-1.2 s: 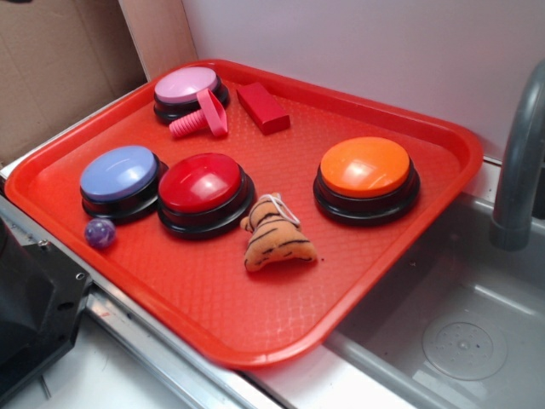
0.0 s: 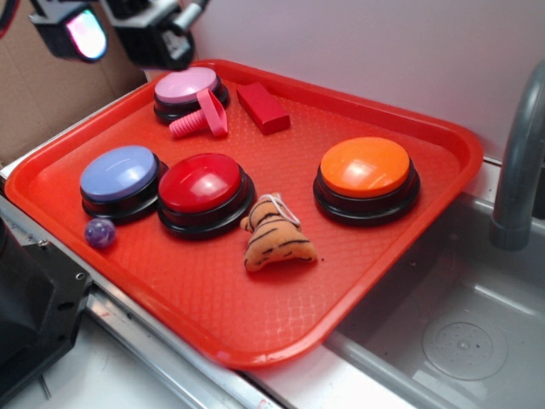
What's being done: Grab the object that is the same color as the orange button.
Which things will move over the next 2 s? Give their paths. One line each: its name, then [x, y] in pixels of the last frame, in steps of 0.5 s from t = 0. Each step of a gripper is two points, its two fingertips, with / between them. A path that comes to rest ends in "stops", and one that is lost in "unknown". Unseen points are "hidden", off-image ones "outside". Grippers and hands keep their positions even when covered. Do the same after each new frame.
orange striped plush tiger: [277, 236] [277, 236] [277, 237] [272, 226] [265, 207]
robot's right gripper: [102, 62]/[168, 65] [207, 153]/[280, 151] [251, 239]/[326, 232] [267, 262]/[339, 255] [265, 233]/[318, 236]

